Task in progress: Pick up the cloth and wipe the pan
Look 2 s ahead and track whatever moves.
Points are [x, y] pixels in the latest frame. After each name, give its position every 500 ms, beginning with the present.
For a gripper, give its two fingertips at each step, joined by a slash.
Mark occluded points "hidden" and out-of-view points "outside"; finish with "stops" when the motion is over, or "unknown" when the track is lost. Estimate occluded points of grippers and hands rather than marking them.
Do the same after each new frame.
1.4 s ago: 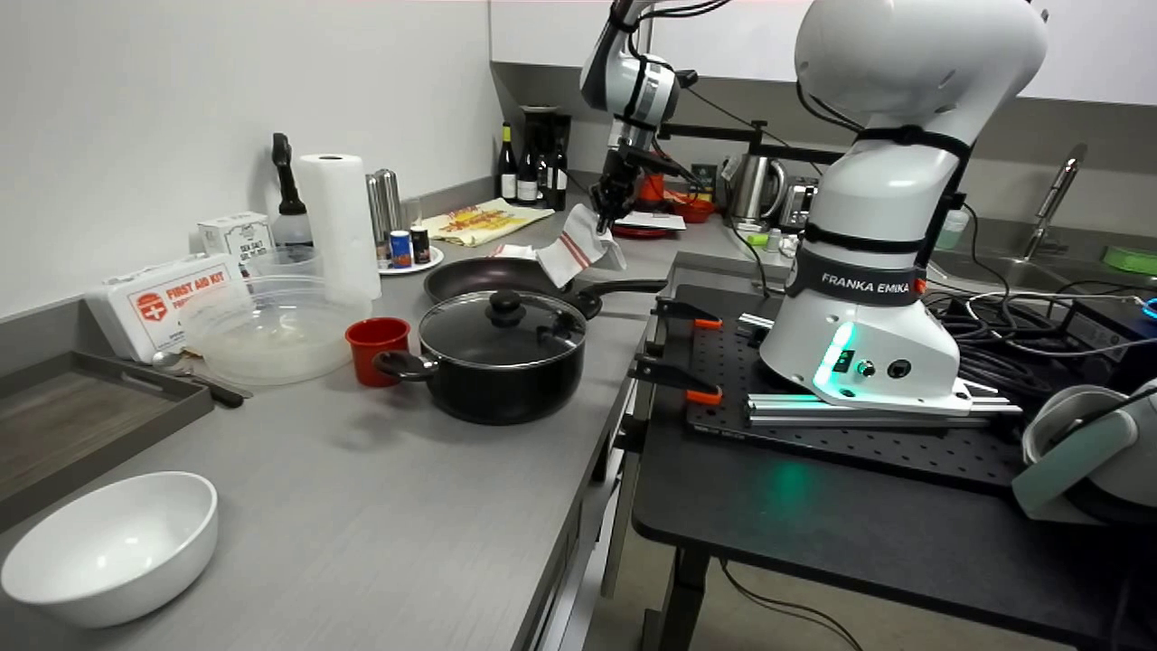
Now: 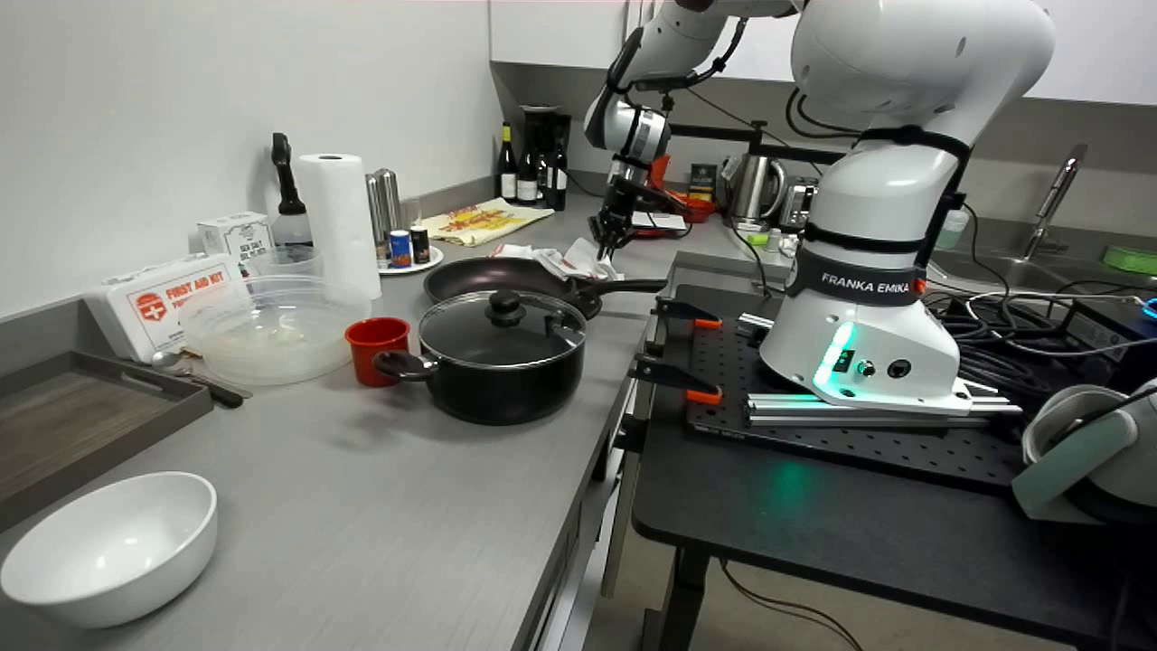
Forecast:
gripper: [606, 264]/[604, 264] [617, 262]/[615, 261] [617, 259]/[607, 255] [625, 257]/[598, 248] [626, 251]/[595, 241]

